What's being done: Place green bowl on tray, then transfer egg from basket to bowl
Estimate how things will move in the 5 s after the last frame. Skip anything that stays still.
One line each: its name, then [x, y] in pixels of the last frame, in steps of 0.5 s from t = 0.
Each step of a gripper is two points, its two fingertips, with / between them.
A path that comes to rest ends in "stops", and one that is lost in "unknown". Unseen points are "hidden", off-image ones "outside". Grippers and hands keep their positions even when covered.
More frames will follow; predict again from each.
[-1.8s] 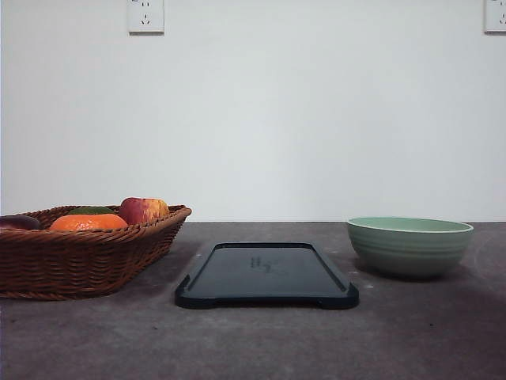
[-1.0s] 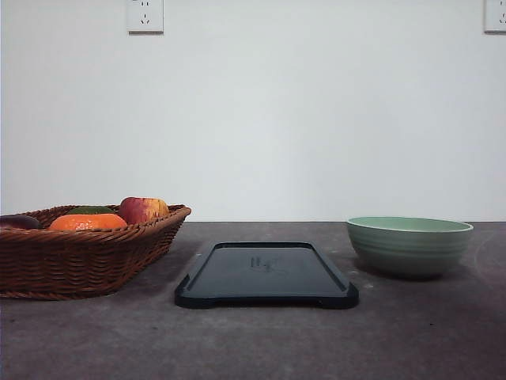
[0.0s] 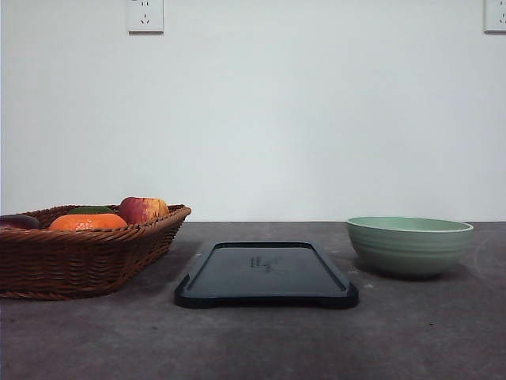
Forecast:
green bowl: [410, 247] [410, 247] [410, 247] [410, 247] [412, 246] [390, 212] [311, 156] [253, 217] [255, 241] stops
robot's left gripper: outside outside outside/[6, 72] stops
robot's right gripper: outside [504, 115]/outside [491, 110]/outside [460, 157]/[484, 162] [459, 228]/[472, 231] [459, 214]/[459, 214] [341, 148]/[341, 148] [290, 207]/[290, 207] [286, 222]/[301, 224] [292, 158]/[306, 162] [384, 193]/[401, 197]

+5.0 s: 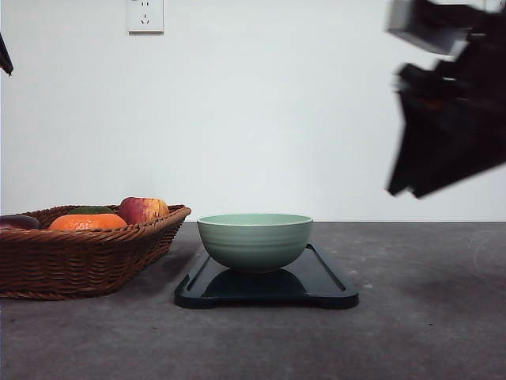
brown egg: hidden hidden hidden hidden hidden hidden [140, 137] [220, 158] [252, 215] [251, 237] hidden
robot's left gripper: outside/[6, 72] [11, 82]/[42, 66] [68, 146]/[105, 140] [89, 213]/[123, 211] [81, 247]/[115, 246] [87, 247]/[104, 247] [106, 156]/[122, 154] [228, 136]/[243, 131] [258, 211]/[273, 209] [257, 241]/[272, 240] [252, 248]/[280, 247]
robot's right gripper: [384, 193]/[401, 197] [433, 124]/[451, 131] [438, 133]/[457, 141] [440, 134]/[459, 141] [442, 135]/[462, 142] stops

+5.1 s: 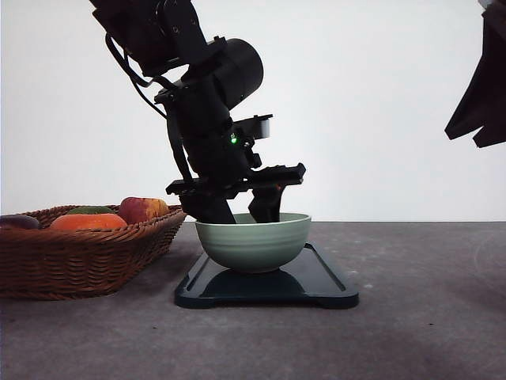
robot's left gripper: [252, 249]/[281, 248] [253, 184]/[282, 180] [195, 110]/[223, 103] [74, 95]/[106, 85] outside/[18, 111] [1, 124]/[1, 124] [1, 123]/[1, 123] outside outside outside outside
robot's right gripper: [443, 137]/[463, 144] [444, 137]/[464, 144] [447, 142]/[467, 149] [451, 148]/[471, 154] [451, 148]/[471, 154] [456, 149]/[457, 150] stops

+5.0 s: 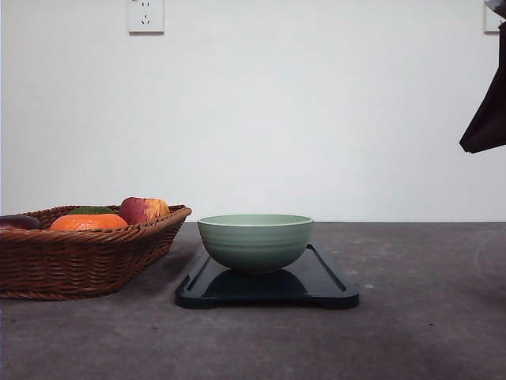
robot's right gripper: [456, 149]/[458, 149] outside outside stops

